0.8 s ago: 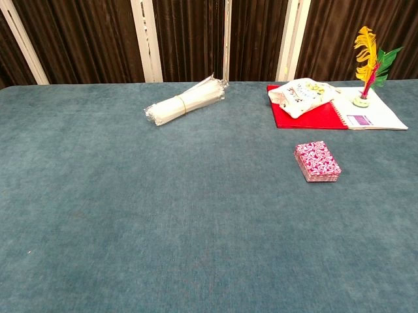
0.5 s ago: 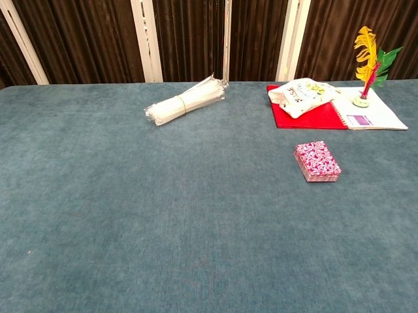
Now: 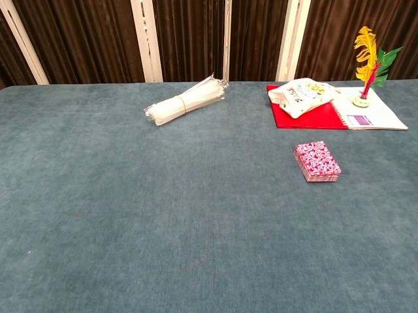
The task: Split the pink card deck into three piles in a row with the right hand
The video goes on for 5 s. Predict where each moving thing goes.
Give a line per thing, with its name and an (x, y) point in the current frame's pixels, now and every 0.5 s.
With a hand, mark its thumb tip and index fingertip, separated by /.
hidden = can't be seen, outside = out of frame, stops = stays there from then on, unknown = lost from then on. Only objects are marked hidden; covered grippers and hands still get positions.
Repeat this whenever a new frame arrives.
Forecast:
pink patterned card pile: (318, 160) (318, 160) (318, 160) (319, 160) (323, 161) (337, 156) (357, 160) (358, 169) stops
pink patterned card pile: (317, 163) (317, 163) (317, 163) (317, 163) (317, 164) (330, 158) (351, 162) (353, 171) stops
right robot hand: outside (390, 159)/(360, 91) (352, 171)/(325, 112) (321, 182)/(299, 133) (320, 182)/(305, 147) (333, 177)/(318, 141) (353, 181)/(336, 137) (357, 191)/(336, 138) (360, 193)/(337, 142) (359, 189)/(338, 140) (360, 185)/(339, 141)

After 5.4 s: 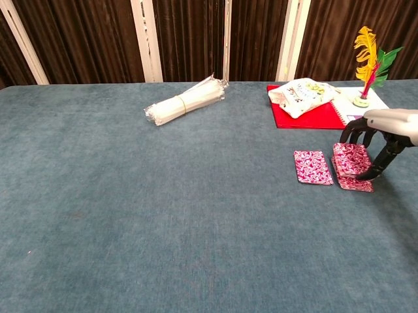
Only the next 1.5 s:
pink patterned card pile: (355, 160) (390, 155) (399, 171) (393, 173)
right robot hand: (357, 177)/(342, 143) (393, 173)/(377, 137) (411, 185)/(391, 142) (417, 183)/(393, 130)

